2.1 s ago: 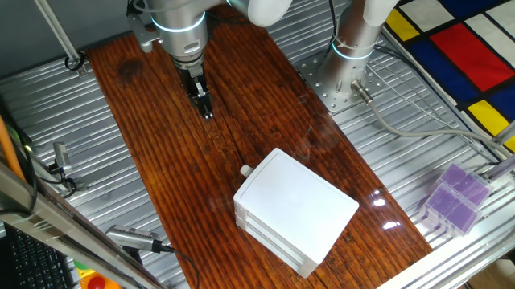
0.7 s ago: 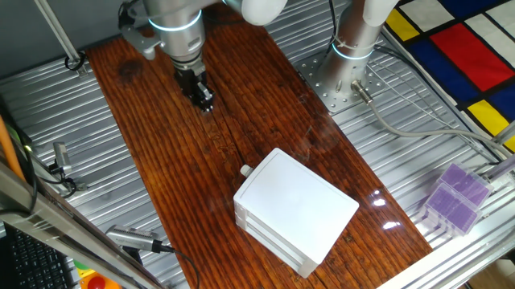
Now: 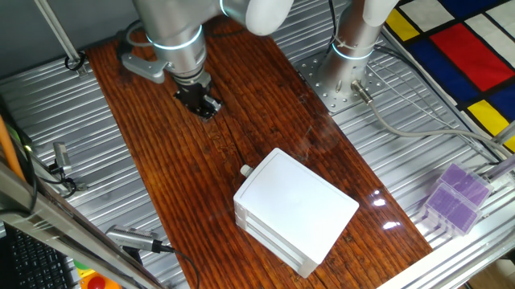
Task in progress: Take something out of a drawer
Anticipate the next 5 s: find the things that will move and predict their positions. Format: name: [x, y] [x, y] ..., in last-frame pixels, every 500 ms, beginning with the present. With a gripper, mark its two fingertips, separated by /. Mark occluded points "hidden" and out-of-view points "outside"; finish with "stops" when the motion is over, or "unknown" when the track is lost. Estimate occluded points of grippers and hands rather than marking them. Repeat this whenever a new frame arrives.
gripper: [205, 119]/[205, 119] [205, 119]/[205, 119] [205, 119]/[205, 119] [205, 119]/[205, 119] [205, 119]/[205, 119] [215, 139]/[213, 140] [237, 155]/[224, 165] [250, 156]/[229, 177] [251, 163]/[236, 179] [252, 162]/[240, 176] [252, 166]/[242, 177]

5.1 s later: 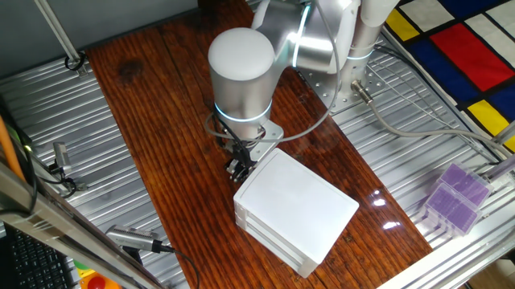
white plastic drawer with knob: [291, 210] [291, 210] [291, 210] [291, 210] [289, 207] [286, 204] [284, 201] [281, 198] [278, 194] [274, 189] [270, 186]
wooden block: hidden hidden hidden hidden hidden hidden hidden [260, 170] [257, 167] [253, 163] [250, 161]
gripper: [252, 166]/[243, 177] [250, 168]/[244, 175] [250, 168]/[244, 175] [249, 168]/[244, 175] [247, 165]/[241, 172] [244, 163]/[239, 169] [241, 159]/[236, 166] [238, 156]/[233, 162] [235, 152]/[230, 159] [232, 148]/[227, 155] [228, 146]/[222, 152]

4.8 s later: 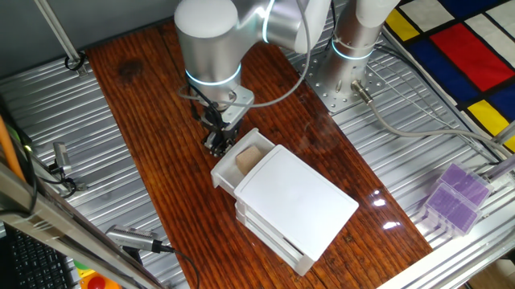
white plastic drawer with knob: [271, 187] [269, 185] [267, 183] [266, 182] stops
gripper: [229, 147]/[224, 153] [227, 144]/[221, 151] [225, 141]/[220, 148] [224, 140]/[219, 147] [223, 138]/[217, 144] [222, 138]/[217, 144] [225, 132]/[214, 143] [237, 120]/[213, 140] [243, 128]/[221, 146] [245, 137]/[227, 152] [251, 141]/[233, 155]

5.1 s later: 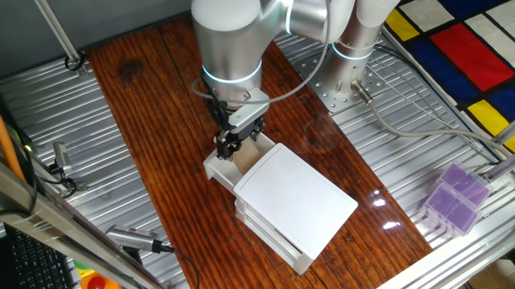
wooden block: [245, 156] [245, 156] [245, 156] [246, 156] [247, 157] [247, 157] [248, 157] [248, 155] [249, 153] [246, 150] [240, 142]
gripper: [251, 141]/[233, 156] [253, 141]/[229, 160] [254, 143]/[230, 161] [256, 144]/[232, 162] [258, 144]/[235, 162] [258, 146]/[235, 163] [256, 148]/[237, 162] [257, 147]/[239, 158] [258, 145]/[240, 156] [253, 140]/[234, 151] [248, 133]/[229, 145]

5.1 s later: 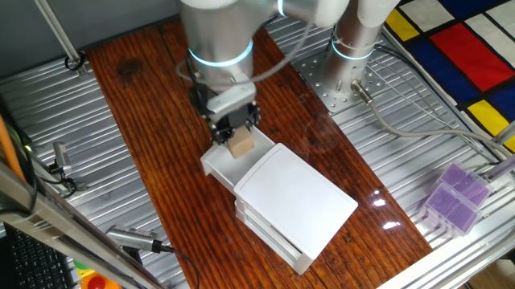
wooden block: [239, 140] [231, 132] [221, 122] [209, 119] [204, 119] [203, 126] [204, 133] [207, 136] [211, 138] [209, 140] [208, 142]
gripper: [246, 129]/[227, 141] [239, 117]/[220, 129] [222, 109]/[203, 121] [213, 108]/[194, 119] [209, 111]/[190, 121] [208, 121]/[189, 130] [213, 129]/[195, 135] [218, 131]/[200, 137] [219, 130]/[201, 137] [219, 130]/[200, 137] [217, 121]/[200, 126]

